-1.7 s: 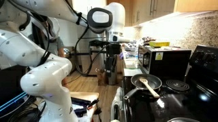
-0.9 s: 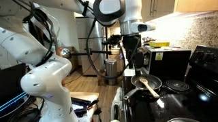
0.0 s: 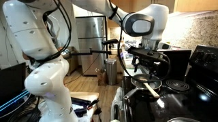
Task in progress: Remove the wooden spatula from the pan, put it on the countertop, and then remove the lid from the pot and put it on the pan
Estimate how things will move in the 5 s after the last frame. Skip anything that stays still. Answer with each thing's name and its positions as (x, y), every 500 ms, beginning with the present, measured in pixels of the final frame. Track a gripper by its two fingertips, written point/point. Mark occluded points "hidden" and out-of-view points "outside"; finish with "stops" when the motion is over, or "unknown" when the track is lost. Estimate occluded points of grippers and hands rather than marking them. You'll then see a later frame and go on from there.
wooden spatula: (149, 87) (149, 87) (149, 87) (150, 88) (150, 88) (150, 88) (149, 87) (148, 86) (148, 84) (141, 76) (134, 67)
gripper: (150, 79)/(136, 72) (149, 80)/(136, 74) (150, 86)/(135, 80) (154, 91)/(139, 87) (158, 92)/(143, 88) (160, 91)/(145, 88) (158, 92)/(146, 91) (154, 93)/(149, 92) (153, 90)/(149, 90) (153, 78)/(149, 78) (140, 71)/(137, 71)

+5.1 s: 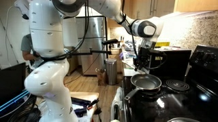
wooden spatula: (134, 67) (134, 67) (134, 66) (131, 66) (130, 66) (128, 67) (128, 69) stops
gripper: (139, 71)/(136, 71) (139, 72)/(136, 72) (137, 68)/(135, 68) (134, 69)/(132, 69) (134, 69)/(132, 69) (130, 69)/(127, 68) (132, 75)/(129, 74) (130, 76)/(127, 75) (133, 75)/(126, 73) (135, 69)/(127, 67) (133, 65)/(126, 62)

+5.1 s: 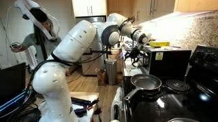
gripper: (132, 65)/(125, 61) (127, 63)/(120, 58) (130, 63)/(121, 58) (133, 65)/(124, 60) (142, 67)/(133, 61) (144, 72)/(136, 65) (137, 71)/(133, 65) (146, 76)/(141, 70) (160, 81)/(154, 75) (178, 82)/(170, 75) (173, 90)/(170, 83)

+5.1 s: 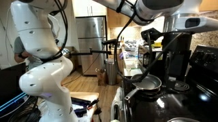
gripper: (170, 88)/(168, 81) (170, 92)/(169, 83) (192, 121)/(194, 101) outside/(208, 119) outside/(206, 121) outside outside outside outside outside outside

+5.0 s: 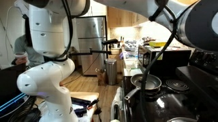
glass lid: (183, 121) (184, 121) (184, 121) (184, 121) (189, 119) (193, 111) (193, 100) (187, 93) (179, 86) (172, 79) (166, 78)
gripper: outside outside outside outside outside outside/(201, 108) (207, 99)/(193, 89) (205, 98)/(191, 89) (190, 81)/(178, 76) (178, 74)/(167, 70) (175, 76)/(165, 72)

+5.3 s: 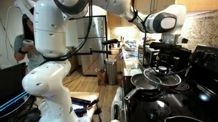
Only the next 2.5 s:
glass lid: (162, 77) (156, 75) (150, 75) (146, 77) (146, 79) (146, 80)
gripper: (167, 73)/(158, 70) (158, 69)/(150, 67) (154, 71)/(146, 69) (150, 73)/(143, 71) stops

